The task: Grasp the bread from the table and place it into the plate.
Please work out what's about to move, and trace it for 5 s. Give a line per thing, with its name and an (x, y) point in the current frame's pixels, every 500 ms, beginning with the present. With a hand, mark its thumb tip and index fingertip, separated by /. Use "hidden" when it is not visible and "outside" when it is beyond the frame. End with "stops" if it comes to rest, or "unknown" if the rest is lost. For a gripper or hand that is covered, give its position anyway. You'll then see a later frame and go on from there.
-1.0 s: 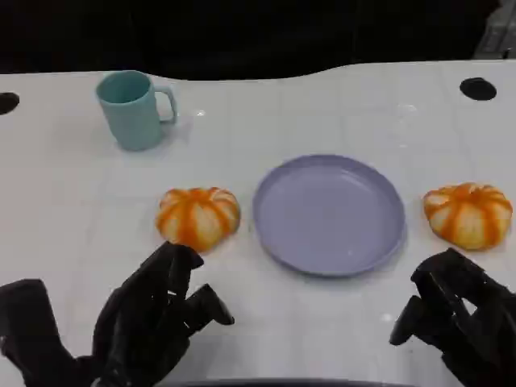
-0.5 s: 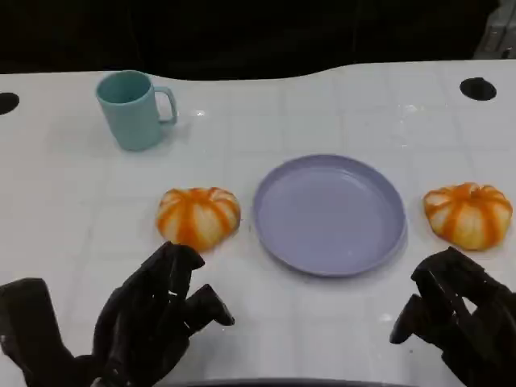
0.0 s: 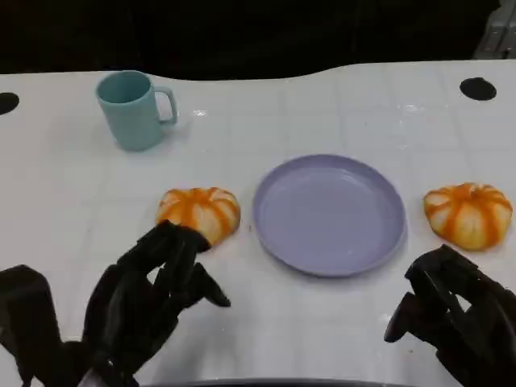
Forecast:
orange striped bread roll: (198, 219) (198, 219) (198, 219) (198, 219) (198, 219) (199, 219) (201, 219) (200, 206) (214, 174) (273, 181) (331, 188)
left robot hand: (227, 304)/(206, 244) (231, 259)/(235, 185) (194, 241)/(227, 156) (195, 242)/(225, 169) (196, 244)/(223, 181) (198, 244)/(223, 190) (200, 244)/(224, 197) (203, 232)/(220, 190) (219, 201)/(231, 157) (271, 209)/(292, 167) (322, 218)/(352, 176)
right robot hand: (388, 338)/(408, 275) (385, 333)/(406, 270) (388, 332)/(409, 270) (389, 335)/(410, 272) (390, 338)/(411, 275) (392, 341)/(413, 278) (394, 344)/(415, 281) (395, 345)/(416, 282) (395, 345)/(417, 282) (392, 346)/(414, 282) (389, 346)/(411, 282)

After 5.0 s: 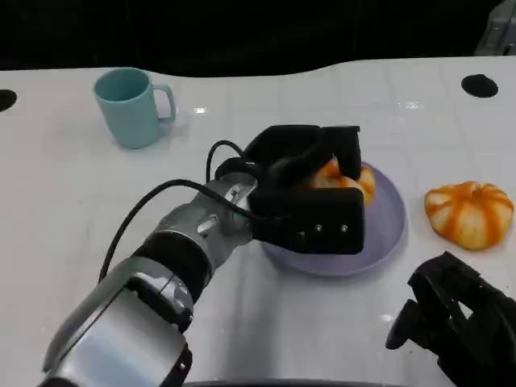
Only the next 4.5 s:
orange striped bread roll: (331, 188) (326, 216) (321, 238) stops
left robot hand: (322, 218)/(352, 176) (316, 228)/(355, 172) (313, 230)/(354, 163) (321, 200)/(340, 135) (304, 177)/(307, 125) (258, 250)/(235, 192) (243, 286)/(214, 227) (236, 314)/(206, 253) (234, 321)/(205, 259) (234, 322)/(206, 260)

